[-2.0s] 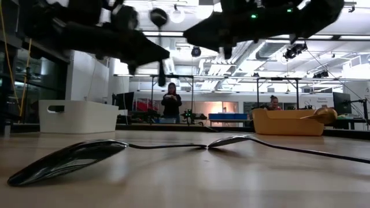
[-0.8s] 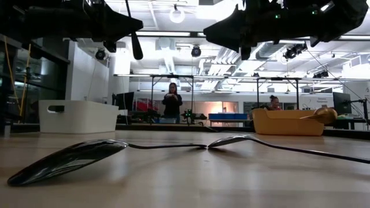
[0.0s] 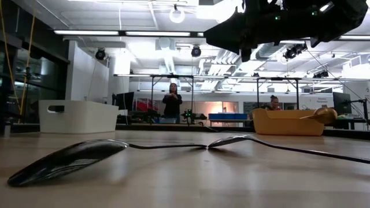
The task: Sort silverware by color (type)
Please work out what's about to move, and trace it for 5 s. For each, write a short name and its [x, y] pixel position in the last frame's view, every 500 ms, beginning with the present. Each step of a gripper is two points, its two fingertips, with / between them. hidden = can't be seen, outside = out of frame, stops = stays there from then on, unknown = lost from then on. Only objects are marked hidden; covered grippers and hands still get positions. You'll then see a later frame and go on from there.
robot's left gripper: outside outside outside outside outside outside outside [7, 95]/outside outside outside outside
robot's right gripper: [204, 35]/[205, 40] [204, 36]/[205, 42] [204, 39]/[205, 44] [205, 49]/[207, 54] [206, 53]/[207, 58] stops

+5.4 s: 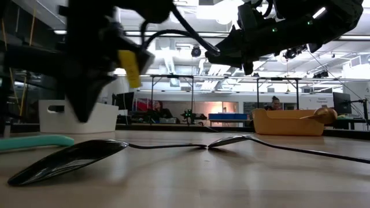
teal-handled spoon: [26, 142] [26, 142] [26, 142] [26, 142] [24, 142] [27, 137] [84, 90] [169, 65] [162, 62] [163, 60] [164, 57]
robot's left gripper: [85, 119]/[85, 119] [98, 67]/[98, 67] [61, 90]/[59, 91] [52, 120]/[55, 124] [44, 142]/[48, 148] [55, 145]/[55, 147] [137, 72]/[139, 70] [178, 36]/[180, 33] [166, 33]/[166, 29] [166, 31]/[166, 27] [168, 24]/[168, 20]
robot's right gripper: [205, 55]/[207, 60] [206, 59]/[208, 63] [206, 59]/[208, 64] [208, 66]/[210, 70] [209, 68]/[211, 72] [209, 68]/[211, 72] [209, 68]/[210, 72] [208, 64]/[209, 69] [205, 54]/[206, 58] [206, 52]/[206, 57] [185, 47]/[186, 55]

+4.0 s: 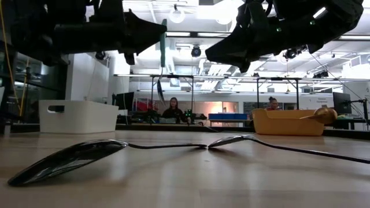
teal-handled spoon: [162, 62] [163, 60] [164, 57] [169, 57] [175, 59] [176, 63] [179, 66] [187, 66] [190, 65] [217, 36] [338, 17]
robot's left gripper: [166, 33]/[166, 29] [166, 31]/[166, 27] [168, 24]/[168, 20] [170, 24]/[170, 19] [183, 33]/[183, 29] [183, 31]/[183, 27] [183, 36]/[184, 30] [178, 37]/[179, 26] [149, 36]/[147, 26] stops
robot's right gripper: [205, 54]/[206, 58] [206, 52]/[206, 57] [185, 47]/[186, 55] [169, 42]/[173, 57] [165, 46]/[169, 61] [167, 55]/[168, 60] [168, 61]/[168, 64] [175, 64]/[175, 66] [179, 62]/[179, 64] [196, 26]/[195, 29] [335, 4]/[335, 10]

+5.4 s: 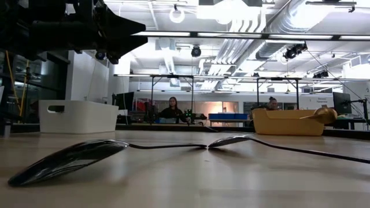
robot's right gripper: outside outside outside outside outside outside outside [231, 73]/[240, 76] [204, 39]/[206, 50] [199, 43]/[202, 52] [199, 43]/[202, 52]

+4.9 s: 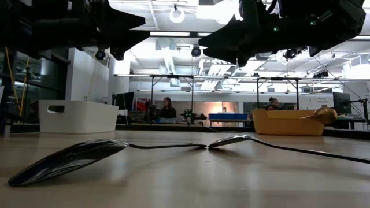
silver metal spoon: [287, 148] [287, 148] [287, 148] [287, 148] [287, 148] [287, 148] [283, 147] [291, 130] [272, 99] [220, 53] [201, 42]
robot's left gripper: [150, 33]/[146, 22] [150, 33]/[146, 22] [150, 35]/[147, 24] [150, 37]/[147, 26] [150, 39]/[147, 28] [150, 42]/[147, 31] [150, 42]/[147, 31] [150, 42]/[147, 31] [150, 41]/[147, 30] [150, 35]/[147, 24] [150, 36]/[147, 25]
robot's right gripper: [199, 43]/[202, 52] [199, 45]/[202, 53] [196, 48]/[200, 62] [264, 59]/[273, 75] [289, 144]/[296, 139] [305, 166]/[310, 161] [311, 166]/[311, 165] [320, 133]/[320, 132] [305, 127]/[305, 126] [216, 58]/[216, 58] [194, 48]/[195, 48]

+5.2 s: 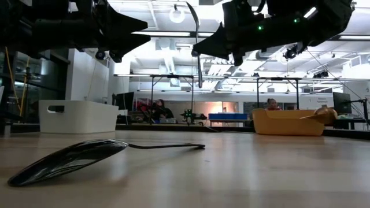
silver metal spoon: [197, 44] [197, 42] [195, 40] [194, 38] [192, 37] [191, 36] [191, 36] [191, 37] [178, 38] [147, 36] [134, 33]
robot's left gripper: [150, 37]/[148, 26] [150, 37]/[148, 26] [172, 47]/[173, 37] [183, 35]/[184, 24] [185, 29]/[184, 16] [190, 25]/[189, 10] [192, 28]/[192, 17] [192, 23]/[192, 23] [188, 32]/[188, 31] [150, 26]/[150, 26] [136, 23]/[136, 22]
robot's right gripper: [194, 49]/[194, 49] [193, 46]/[193, 46] [192, 43]/[192, 43] [191, 42]/[191, 42] [187, 36]/[187, 36] [187, 38]/[187, 38] [187, 38]/[187, 38] [187, 38]/[187, 39] [191, 37]/[191, 43] [202, 40]/[202, 45] [202, 40]/[202, 45]

